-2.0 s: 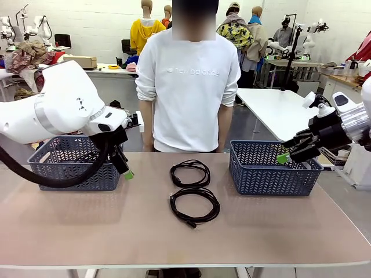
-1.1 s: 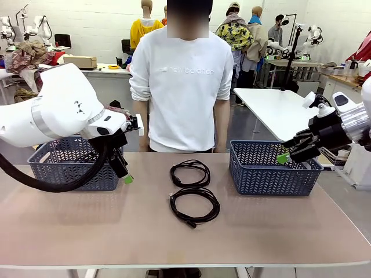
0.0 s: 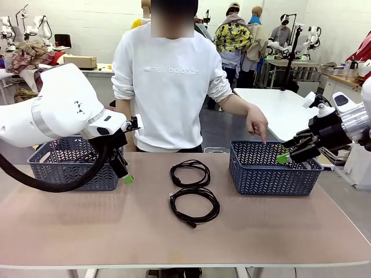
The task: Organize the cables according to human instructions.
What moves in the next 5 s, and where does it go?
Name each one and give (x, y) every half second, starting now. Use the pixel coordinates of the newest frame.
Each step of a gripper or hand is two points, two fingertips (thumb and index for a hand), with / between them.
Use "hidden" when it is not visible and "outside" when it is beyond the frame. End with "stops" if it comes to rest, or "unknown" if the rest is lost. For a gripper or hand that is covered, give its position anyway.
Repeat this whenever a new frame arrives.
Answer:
hand on the left: (134, 153)/(132, 159) (136, 152)/(133, 158) (139, 152)/(136, 158) (141, 152)/(138, 158) (141, 152)/(138, 158) (141, 152)/(138, 158) (142, 152)/(140, 158) (144, 152)/(141, 158) stops
hand on the right: (252, 133)/(265, 144) (256, 136)/(268, 146) (257, 137)/(269, 146) (259, 138)/(270, 146) outside outside outside outside outside (261, 133)/(273, 143) (260, 133)/(272, 143)
robot's right gripper: (281, 149)/(277, 161) (281, 149)/(277, 161) (279, 149)/(275, 162) (250, 163)/(244, 176) (228, 174)/(219, 186) (227, 173)/(218, 185) (223, 176)/(214, 188) (207, 188)/(194, 201) (199, 190)/(185, 204) (192, 200)/(178, 213) (189, 199)/(175, 212)

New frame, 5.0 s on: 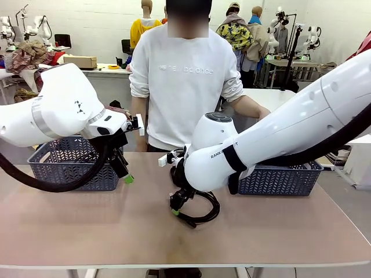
coiled black cable: (195, 206) (195, 206) (195, 206) (195, 206) (194, 206) (193, 204) (202, 192) (221, 169) (247, 142) (261, 139) (261, 138)
hand on the right: (260, 133)/(272, 143) (260, 133)/(272, 143) (260, 133)/(271, 143) (259, 133)/(271, 143) (259, 133)/(271, 143) (259, 133)/(271, 143) outside outside outside (213, 141)/(216, 146) (209, 152)/(211, 157)
robot's right gripper: (189, 199)/(175, 212) (188, 201)/(174, 215) (188, 203)/(173, 217) (183, 208)/(173, 217) (177, 210)/(175, 212) (177, 210)/(175, 212) (186, 210)/(183, 212) (209, 182)/(208, 184) (244, 155)/(243, 157) (260, 152)/(261, 153) (259, 151)/(260, 153)

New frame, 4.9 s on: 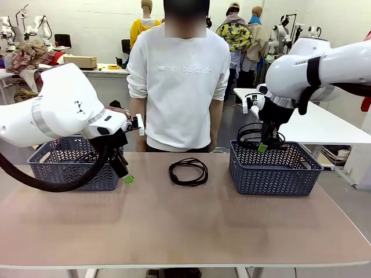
coiled black cable: (261, 137) (260, 139) (263, 143) (265, 147) (267, 151) (266, 160) (265, 170) (265, 174) stops
robot's right gripper: (260, 150)/(260, 152) (259, 151)/(259, 153) (265, 153)/(266, 155) (265, 159)/(265, 161) (266, 162)/(267, 164) (264, 154)/(266, 164) (264, 151)/(266, 164) (265, 151)/(268, 165) (264, 151)/(267, 165) (263, 149)/(260, 161) (256, 153)/(248, 165)

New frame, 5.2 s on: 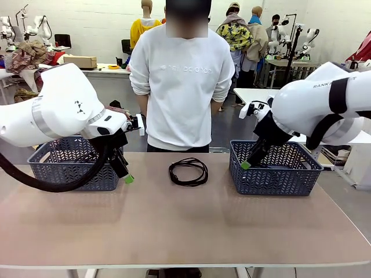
hand on the left: outside outside (148, 146)/(147, 150) (144, 145)/(141, 149) (139, 147)/(137, 150) (140, 148)/(137, 152) (143, 148)/(140, 152) (146, 149)/(143, 152) stops
hand on the right: outside outside (214, 148)/(219, 154) (259, 125)/(271, 134) (259, 129)/(271, 140) (259, 129)/(271, 140) (259, 129)/(271, 140) outside (263, 130)/(273, 141) (263, 131)/(272, 141) (262, 131)/(270, 142)
robot's right gripper: (250, 154)/(242, 167) (244, 157)/(236, 171) (244, 157)/(236, 171) (244, 157)/(236, 171) (244, 157)/(236, 171) (244, 157)/(236, 171) (243, 157)/(235, 171) (238, 153)/(228, 164) (221, 152)/(205, 158) (211, 145)/(192, 151) (202, 149)/(182, 153)

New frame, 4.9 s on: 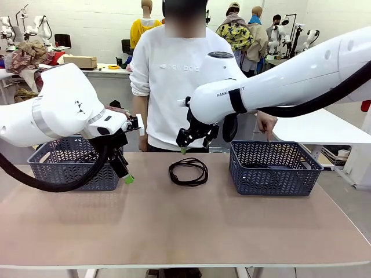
hand on the left: (147, 149)/(144, 152) (148, 149)/(146, 152) (151, 149)/(148, 152) (153, 149)/(151, 153) stops
hand on the right: (261, 131)/(270, 142) (262, 131)/(270, 142) (263, 133)/(270, 143) (264, 134)/(270, 144) (265, 134)/(271, 145) (266, 135)/(272, 146) (267, 136)/(272, 147) (267, 136)/(272, 147) (267, 136)/(272, 147) outside outside
robot's right gripper: (203, 148)/(183, 153) (202, 149)/(181, 153) (202, 149)/(181, 153) (192, 156)/(172, 159) (182, 164)/(162, 165) (181, 167)/(160, 168) (182, 171)/(162, 171) (183, 174)/(163, 174) (180, 176)/(165, 176) (175, 176)/(170, 176) (173, 176)/(171, 176)

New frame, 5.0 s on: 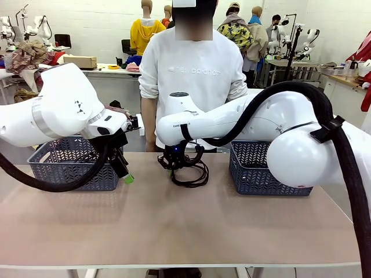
coiled black cable: (190, 173) (190, 171) (201, 154) (218, 137) (238, 129) (256, 136) (267, 142) (266, 146) (266, 155) (265, 164) (265, 170)
robot's right gripper: (173, 176)/(171, 176) (173, 173)/(171, 173) (180, 159)/(179, 160) (207, 141)/(206, 142) (236, 138)/(236, 139) (257, 147)/(257, 148) (268, 155)/(268, 156) (269, 158)/(269, 159) (269, 159)/(269, 164) (267, 151)/(268, 161) (267, 149)/(268, 162)

